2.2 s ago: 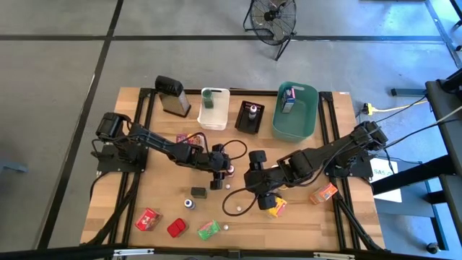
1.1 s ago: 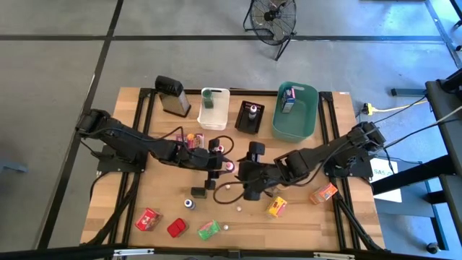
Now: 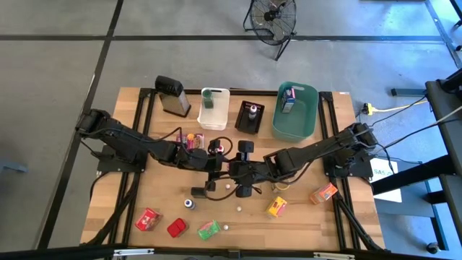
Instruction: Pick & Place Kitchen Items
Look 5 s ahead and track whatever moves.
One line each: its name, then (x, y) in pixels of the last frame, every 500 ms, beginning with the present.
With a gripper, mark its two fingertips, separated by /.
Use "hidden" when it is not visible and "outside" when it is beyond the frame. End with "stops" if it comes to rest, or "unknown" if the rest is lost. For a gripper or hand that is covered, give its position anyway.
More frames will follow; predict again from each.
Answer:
robot's right gripper: (228, 171)/(228, 161) (229, 169)/(230, 160) (229, 167)/(229, 161) (229, 168)/(229, 161) (226, 168)/(226, 161) (225, 167)/(225, 161) (226, 166)/(226, 163) (226, 166)/(226, 163) (233, 162)/(233, 159) (247, 137)/(248, 135) (259, 104)/(260, 102)

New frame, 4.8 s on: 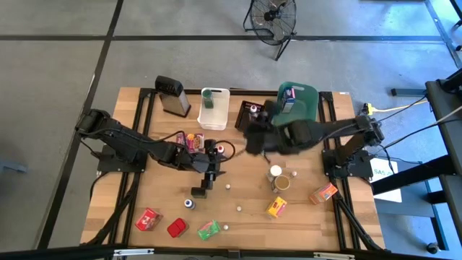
small pink bottle: hidden hidden (255, 113) (250, 116) (246, 119) stops
robot's right gripper: (251, 115)/(252, 113) (269, 99)/(271, 97) (254, 106)/(255, 104) (244, 112)/(245, 110) (243, 114)/(244, 112) (246, 114)/(247, 112) stops

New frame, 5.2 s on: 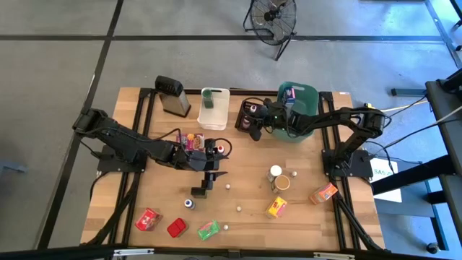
robot's right gripper: (245, 117)/(246, 116) (244, 120)/(245, 117) (244, 121)/(246, 116) (241, 122)/(244, 114) (243, 121)/(248, 110) (250, 131)/(254, 119) (261, 172)/(257, 158) (269, 187)/(263, 173) (264, 194)/(258, 179) (273, 210)/(265, 195) (280, 219)/(271, 207)

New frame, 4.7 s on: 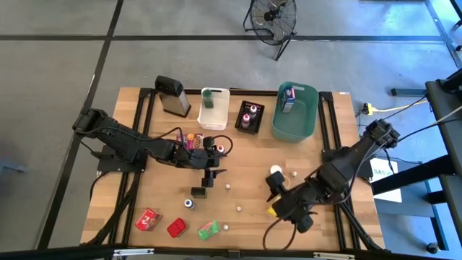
yellow carton: (276, 207) (276, 207) (276, 207) (276, 207) hidden hidden hidden (262, 193) (260, 150) (275, 108) (297, 79)
robot's right gripper: (277, 217)/(268, 203) (282, 217)/(273, 204) (283, 212)/(274, 201) (283, 213)/(274, 202) (280, 214)/(271, 203) (279, 212)/(273, 205) (276, 211)/(272, 206) (266, 196)/(263, 190) (264, 156)/(268, 149) (279, 109)/(284, 104) (302, 77)/(308, 74)

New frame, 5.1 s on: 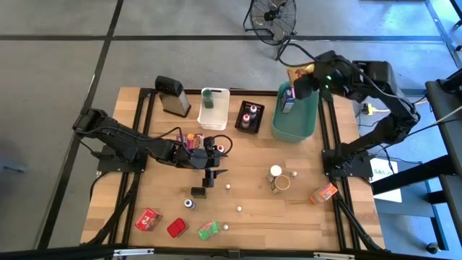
yellow carton: (301, 74) hidden (308, 94) (306, 98) (301, 101) (299, 102) stops
robot's right gripper: (304, 75)/(310, 73) (311, 83)/(317, 81) (306, 89)/(312, 88) (303, 93)/(308, 93) (296, 96)/(301, 95) (296, 96)/(302, 95) (295, 95)/(301, 95) stops

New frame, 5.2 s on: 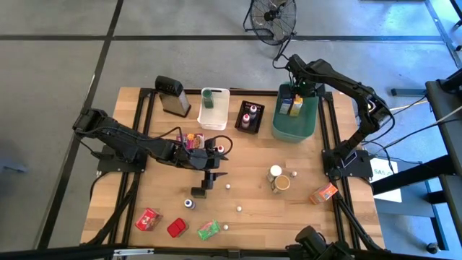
robot's right gripper: (293, 98)/(302, 97) (292, 100)/(302, 99) (295, 96)/(305, 95) (295, 95)/(305, 91) (294, 128)/(300, 120) (302, 155)/(306, 144) (300, 174)/(300, 163) (298, 179)/(297, 169) (296, 180)/(295, 170) stops

